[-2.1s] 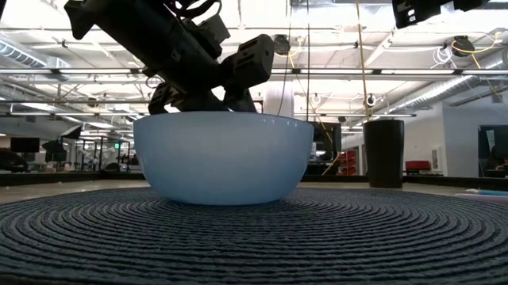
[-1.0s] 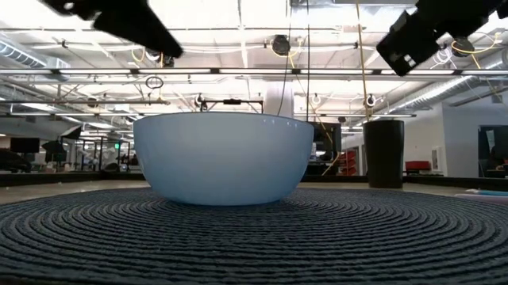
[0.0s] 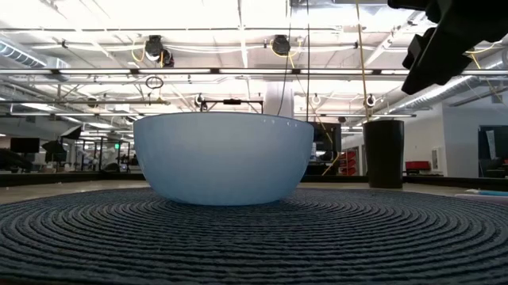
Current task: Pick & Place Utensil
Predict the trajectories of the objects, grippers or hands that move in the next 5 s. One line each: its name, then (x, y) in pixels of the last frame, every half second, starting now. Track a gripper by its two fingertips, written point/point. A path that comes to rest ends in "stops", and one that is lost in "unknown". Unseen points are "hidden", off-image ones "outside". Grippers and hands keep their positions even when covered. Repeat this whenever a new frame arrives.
robot's left gripper: outside outside (143, 48)/(139, 43) (109, 21)/(106, 15) outside (127, 17)/(122, 12) (132, 36)/(127, 31) (132, 53)/(127, 47) (131, 57)/(126, 51) stops
robot's right gripper: (408, 87)/(399, 105) (416, 94)/(404, 108) (401, 115)/(395, 124) (402, 126)/(396, 130) (371, 96)/(368, 105) (372, 97)/(368, 104) (376, 98)/(371, 106) (416, 128)/(422, 137) (472, 187)/(487, 191) (482, 206)/(497, 206) (474, 219)/(490, 220)

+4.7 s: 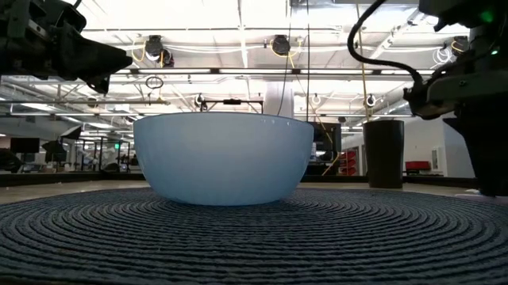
lilac-handled utensil: (487, 199) (487, 199) (487, 198) (482, 196) (475, 196) (475, 196) (475, 196) (477, 196) (483, 196) stops
robot's right gripper: (476, 207)/(492, 207) (483, 221)/(496, 220) (504, 222)/(506, 221) (488, 219)/(490, 218) (460, 198)/(462, 198) (453, 190)/(454, 190) (472, 209)/(476, 208) (506, 227)/outside outside outside outside

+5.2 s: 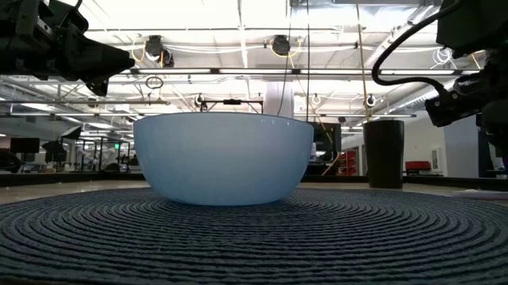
lilac-handled utensil: (486, 196) (474, 186) (462, 171) (452, 148) (448, 128) (444, 117) (393, 79) (351, 53) (325, 27) (298, 20) (264, 34)
robot's right gripper: outside (482, 198)/(482, 197) (458, 188)/(457, 188) (436, 159)/(437, 159) (421, 134)/(422, 134) (414, 119)/(415, 119) (359, 63)/(359, 65) (330, 52)/(331, 53) (314, 20)/(315, 20) (283, 8)/(285, 10) (252, 22)/(254, 24)

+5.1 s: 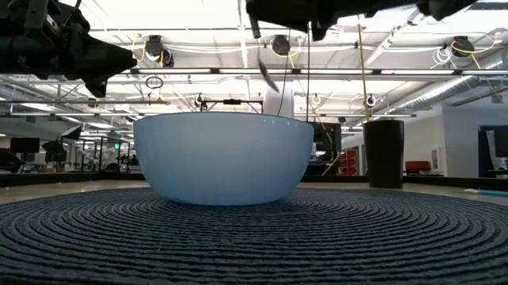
lilac-handled utensil: (257, 37) (240, 65) (222, 93) (212, 110) hidden hidden hidden hidden hidden hidden hidden
robot's right gripper: (247, 25)/(249, 27) (198, 53)/(201, 56) (200, 97)/(203, 100) (207, 116)/(210, 118) (209, 126)/(217, 131) (203, 111)/(212, 118) (234, 72)/(239, 77) (317, 61)/(317, 63) (357, 76)/(360, 76) (361, 105)/(362, 106) (374, 119)/(375, 121)

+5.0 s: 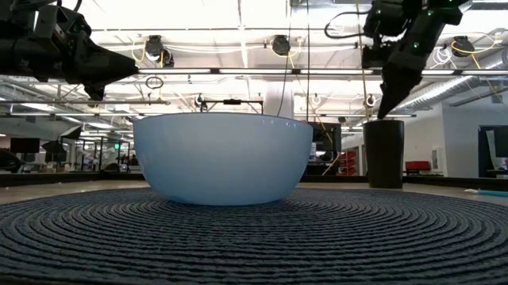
black cup: (384, 154) (384, 154) (387, 154) (388, 154) (387, 144) (382, 124) (384, 114) (386, 105) (376, 89) (367, 73) (354, 94)
robot's right gripper: (374, 119)/(375, 121) (380, 139)/(380, 139) (380, 139)/(380, 139) (383, 140)/(383, 140) (387, 134)/(387, 134) (378, 109)/(378, 109) (382, 99)/(382, 99) (386, 83)/(386, 83) (373, 25)/(373, 26) (374, 46)/(374, 46) (364, 76)/(363, 76)

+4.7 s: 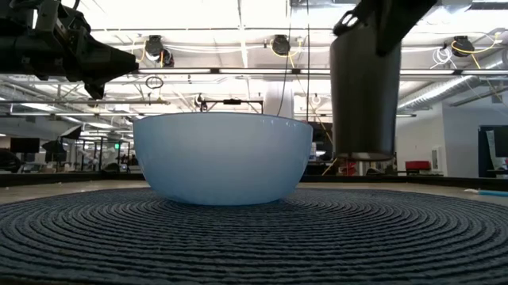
black cup: (364, 93) (348, 94) (360, 125) (353, 126) stops
robot's right gripper: (372, 68)/(372, 68) (354, 69)/(354, 69) (363, 101)/(363, 101) (359, 101)/(359, 101) (360, 103)/(358, 105) (364, 100)/(351, 109) (370, 78)/(356, 90) (385, 37)/(372, 50) (412, 37)/(405, 45) (455, 126)/(458, 127) (485, 171)/(491, 172)

